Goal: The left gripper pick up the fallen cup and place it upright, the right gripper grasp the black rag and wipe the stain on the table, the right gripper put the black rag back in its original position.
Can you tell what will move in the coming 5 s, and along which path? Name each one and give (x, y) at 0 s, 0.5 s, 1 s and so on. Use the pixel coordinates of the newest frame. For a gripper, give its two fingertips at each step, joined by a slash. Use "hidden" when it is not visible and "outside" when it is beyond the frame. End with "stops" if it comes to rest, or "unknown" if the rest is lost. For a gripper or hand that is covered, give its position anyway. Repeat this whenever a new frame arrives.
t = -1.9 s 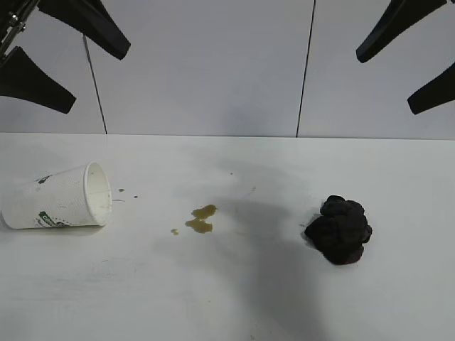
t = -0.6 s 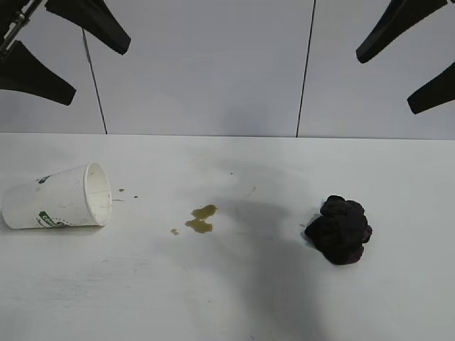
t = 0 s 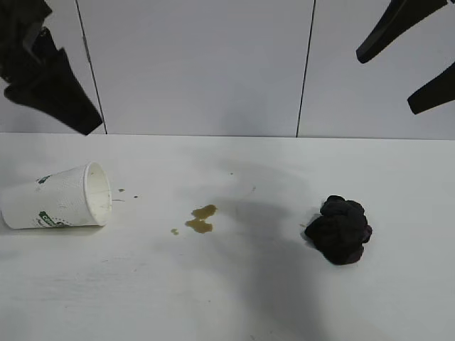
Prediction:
white paper coffee cup: (59, 198) (59, 198) (59, 198) (63, 196) (73, 188) (82, 178) (93, 107) (112, 79) (80, 39) (71, 85) (85, 152)
robot's left gripper: (82, 112)/(87, 138) (78, 125)/(66, 168) (91, 170)/(74, 209) (104, 184)/(86, 223) (96, 183)/(83, 216) (115, 153)/(113, 181) (106, 23)/(128, 41) (118, 58)/(131, 71) (78, 3)/(85, 7) (63, 53)/(73, 66) (83, 127)/(92, 138)
robot's right gripper: (372, 74)/(404, 105) (372, 74)/(404, 105) (372, 74)/(404, 105) (372, 75)/(405, 106) (372, 75)/(405, 106) (372, 75)/(405, 106) (373, 76)/(405, 106) (373, 76)/(405, 106) (377, 83)/(410, 112) stops

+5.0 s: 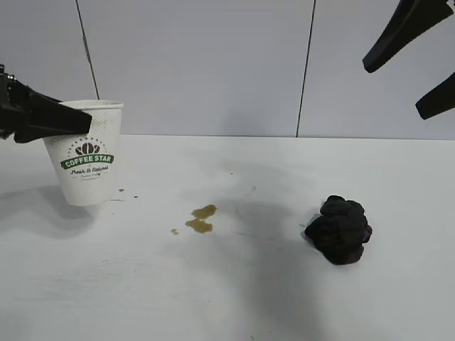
white paper coffee cup: (85, 151) (89, 159) (96, 165) (97, 169) (92, 175) (90, 177) (81, 182) (77, 184) stops
robot's left gripper: (82, 123)/(91, 133) (92, 143)/(97, 163) (99, 138)/(103, 165) (101, 141)/(106, 169) (94, 149)/(101, 175) (94, 150)/(101, 175) (83, 169)/(91, 194) (71, 194)/(78, 219) outside/(15, 226) outside outside

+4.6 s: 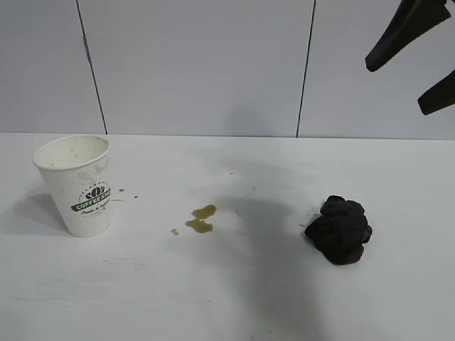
crumpled black rag: (339, 230) (339, 230) (339, 230) (339, 230) (339, 230) (339, 230) (339, 230) (339, 230) (339, 230) (340, 231) (330, 226)
robot's right gripper: (381, 80)/(414, 106) (381, 81)/(414, 106) (381, 81)/(414, 107) (384, 85)/(417, 110) (389, 93)/(423, 116) (400, 109)/(430, 124) (371, 150)/(401, 157) (335, 188)/(365, 187) (325, 205)/(353, 204) (327, 225)/(352, 224) (323, 218)/(327, 218)

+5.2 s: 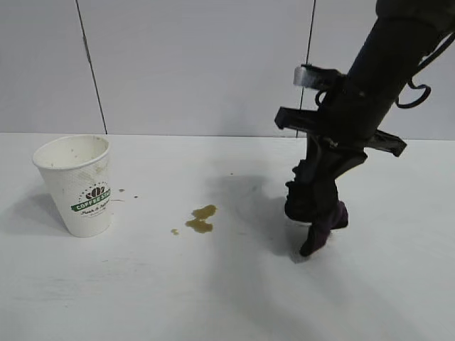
crumpled black rag: (315, 207) (256, 219) (198, 231) (199, 230) (221, 224) (181, 233) (185, 228) (248, 216) (311, 224) (260, 212) (264, 198)
robot's right gripper: (310, 191)/(314, 191) (211, 164)/(215, 165) (150, 205)/(154, 205) (195, 204)/(199, 203) (267, 216)/(271, 216) (175, 214)/(179, 214) (158, 225)/(162, 224) (236, 204)/(239, 204) (325, 229)/(329, 229) (230, 201)/(233, 201) (239, 187)/(242, 187)

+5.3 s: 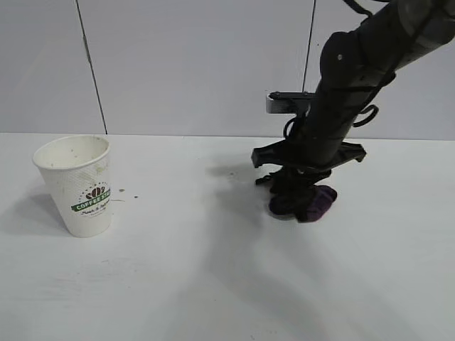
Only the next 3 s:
crumpled black rag: (299, 197) (312, 224) (251, 227) (237, 239) stops
robot's right gripper: (290, 194)/(294, 194) (298, 209)/(301, 209) (227, 198)/(231, 198) (223, 191)/(257, 193) (433, 94)/outside outside outside

